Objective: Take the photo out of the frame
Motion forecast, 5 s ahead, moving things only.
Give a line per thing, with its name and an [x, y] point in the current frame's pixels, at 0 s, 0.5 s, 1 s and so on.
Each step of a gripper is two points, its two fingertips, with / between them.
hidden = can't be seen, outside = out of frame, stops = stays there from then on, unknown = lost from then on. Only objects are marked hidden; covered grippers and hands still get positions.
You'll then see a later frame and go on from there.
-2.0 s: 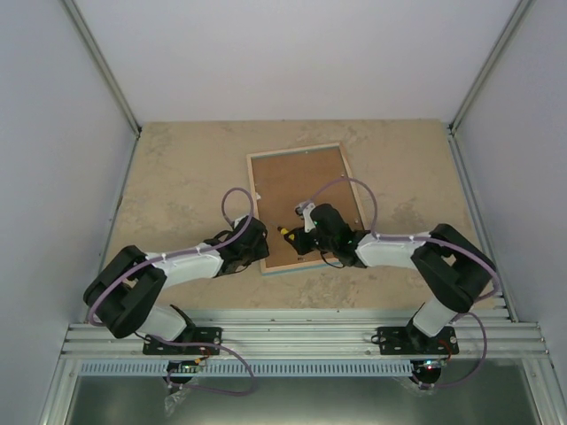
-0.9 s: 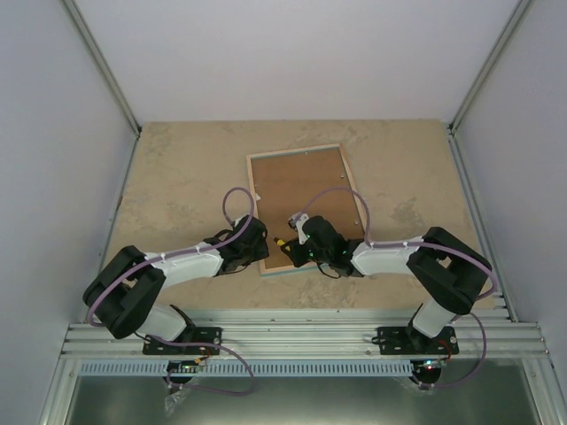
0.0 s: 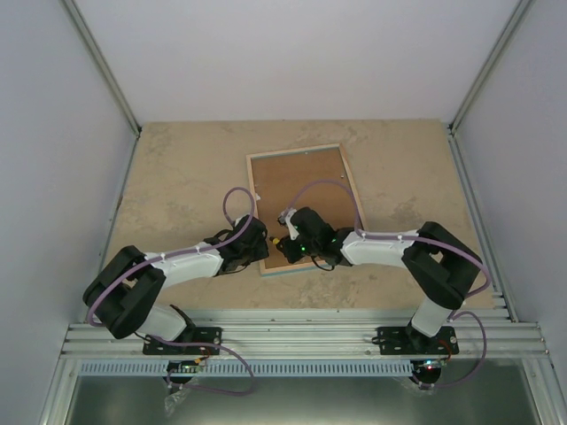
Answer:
blue wooden picture frame: [303, 206] [303, 206] [304, 207] [305, 208] [305, 209] [305, 209] [305, 211] [311, 229] [312, 234] stops
yellow-handled screwdriver: [277, 243] [279, 242] [284, 240] [292, 238] [300, 234] [307, 228] [305, 227] [284, 211] [279, 218] [275, 224] [273, 226]
brown backing board: [303, 207] [303, 207] [304, 208] [305, 209] [305, 209] [305, 209] [305, 211] [311, 229] [312, 234] stops
robot's left gripper: [259, 248]/[263, 247] [259, 248]/[263, 247] [259, 248]/[264, 247] [256, 249]/[264, 247] [246, 224]/[263, 219] [249, 211]/[263, 207] [254, 213]/[258, 213] [253, 231]/[257, 230] [250, 233]/[259, 231] [252, 222]/[261, 220] [246, 225]/[255, 223]
robot's right gripper: [278, 247]/[282, 244] [280, 247]/[284, 244] [289, 244]/[293, 240] [288, 246]/[292, 242] [311, 236]/[315, 233] [311, 231]/[316, 228] [307, 234]/[312, 231] [284, 216]/[289, 213] [276, 222]/[281, 220] [275, 227]/[279, 225] [273, 229]/[277, 227]

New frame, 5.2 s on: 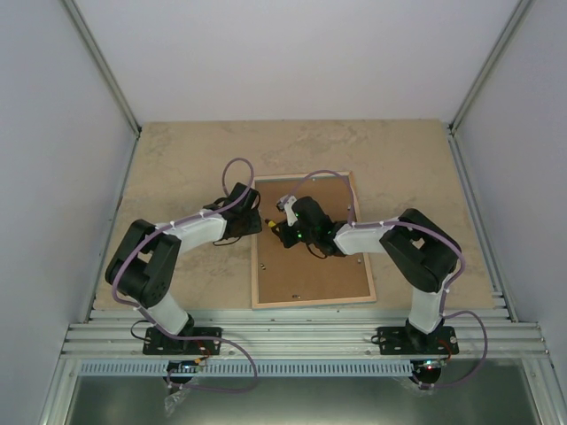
blue wooden picture frame: [312, 237] [312, 237] [312, 237] [312, 239] [312, 239] [302, 236] stops
yellow-handled screwdriver: [273, 226] [273, 226] [271, 224] [271, 221] [281, 210] [322, 200] hidden hidden [409, 224] hidden [409, 224]
brown backing board: [312, 238] [312, 238] [312, 238] [312, 240] [312, 240] [302, 236] stops
robot's left gripper: [246, 225]/[255, 223] [251, 227]/[256, 226] [252, 227]/[256, 226] [253, 229]/[257, 228] [252, 229]/[256, 228] [242, 226]/[246, 225] [232, 216]/[248, 212] [214, 217]/[243, 208] [213, 216]/[242, 206] [222, 229]/[249, 218] [238, 254]/[265, 244]
robot's right gripper: [273, 229]/[277, 227] [273, 228]/[277, 226] [271, 228]/[276, 226] [271, 224]/[276, 223] [280, 217]/[285, 216] [321, 204]/[326, 203] [375, 203]/[380, 204] [410, 217]/[415, 220] [407, 221]/[416, 227] [384, 212]/[403, 220] [346, 240]/[368, 243]

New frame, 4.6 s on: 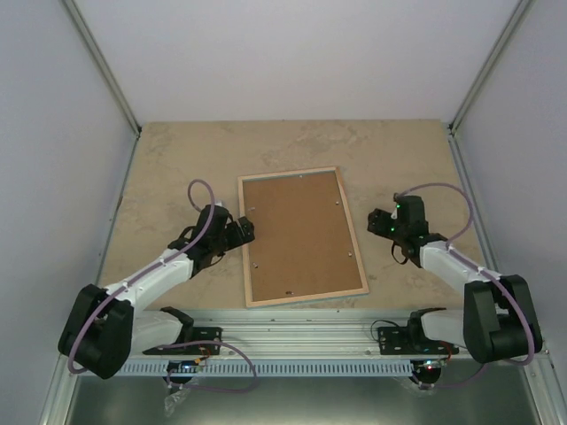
blue wooden picture frame: [299, 235] [299, 234] [300, 225] [297, 204] [297, 201] [297, 201] [297, 201] [293, 202] stops
brown backing board: [299, 235] [299, 234] [300, 225] [297, 204] [297, 201] [297, 201] [297, 201] [293, 202] stops
robot's left gripper: [226, 237]/[253, 226] [239, 256]/[266, 247] [245, 246]/[271, 236] [242, 219]/[267, 208] [234, 234]/[262, 226] [233, 247]/[257, 241] [244, 244]/[251, 242] [241, 245]/[245, 244] [235, 242]/[239, 241] stops
robot's right gripper: [369, 216]/[390, 223] [342, 242]/[365, 244] [334, 232]/[355, 233] [326, 207]/[349, 210] [329, 216]/[356, 216] [318, 230]/[345, 223] [307, 243]/[333, 228] [297, 258]/[319, 235] [284, 278]/[300, 248] [285, 263]/[293, 243] [283, 254]/[286, 241]

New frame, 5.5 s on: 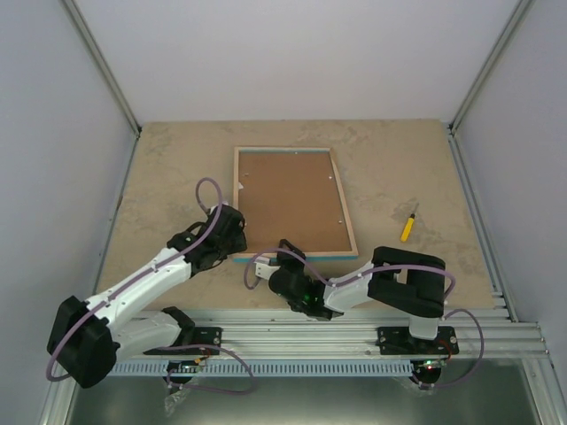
blue wooden picture frame: [291, 201] [294, 199] [286, 193] [272, 183] [281, 178] [285, 186] [278, 195] [272, 204] [265, 213] [263, 216] [262, 223]
sunflower photo: hidden hidden hidden hidden [279, 177] [282, 185] [276, 194] [271, 204] [265, 212] [263, 215] [262, 223]
brown backing board: [291, 201] [294, 199] [287, 192] [275, 184] hidden hidden hidden hidden hidden hidden hidden
robot's left gripper: [233, 236]/[238, 235] [209, 217]/[226, 209] [187, 223]/[206, 209] [191, 225]/[211, 210] [195, 225]/[216, 209] [200, 226]/[222, 210] [206, 227]/[229, 212] [213, 231]/[238, 216] [219, 237]/[245, 223] stops
robot's right gripper: [282, 245]/[283, 240] [284, 239]/[286, 234] [283, 230]/[287, 224] [292, 221]/[298, 215] [312, 208]/[319, 203] [326, 198]/[330, 196] [329, 203]/[331, 204] [326, 208]/[328, 210] [318, 210]/[320, 213] [315, 210]/[318, 213] [315, 217]/[318, 220]

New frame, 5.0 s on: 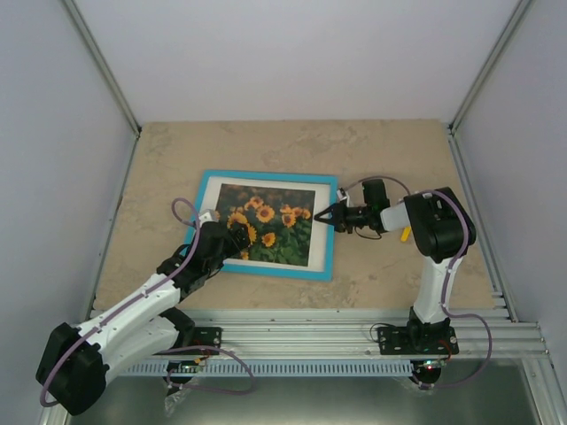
blue wooden picture frame: [262, 224] [256, 250] [256, 253] [255, 253] [254, 253] [254, 253] [254, 253] [264, 254] [277, 254] [284, 254] [288, 253]
sunflower photo: [262, 223] [255, 251] [255, 254] [254, 253] [253, 253] [253, 253] [253, 253] [263, 254] [276, 255] [282, 255] [286, 254]
robot's left gripper: [220, 240]/[245, 226] [221, 241]/[247, 227] [222, 241]/[247, 227] [219, 242]/[244, 228] [204, 238]/[232, 222] [186, 223]/[216, 211] [170, 237]/[199, 226] [182, 239]/[205, 231] [202, 239]/[224, 232] [209, 239]/[230, 233] [211, 242]/[229, 238]
robot's right gripper: [315, 219]/[318, 222] [309, 241]/[312, 244] [309, 240]/[317, 243] [316, 237]/[332, 238] [313, 240]/[333, 236] [315, 244]/[334, 239] [315, 246]/[331, 242] [319, 248]/[331, 244] [342, 246]/[353, 245] [351, 241]/[360, 241] [352, 242]/[363, 241]

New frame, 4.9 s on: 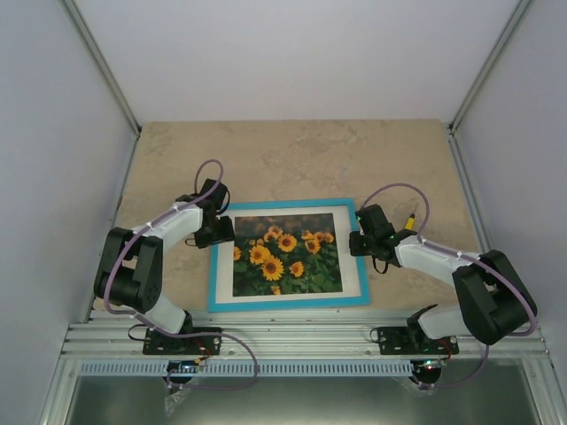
robot's left gripper: [211, 242]/[230, 238] [213, 243]/[223, 240] [216, 244]/[221, 243] [215, 244]/[220, 243] [213, 246]/[219, 245] [211, 247]/[222, 245] [213, 246]/[220, 245] [211, 246]/[217, 245] [207, 247]/[216, 246] [208, 246]/[226, 243] [208, 242]/[224, 239]

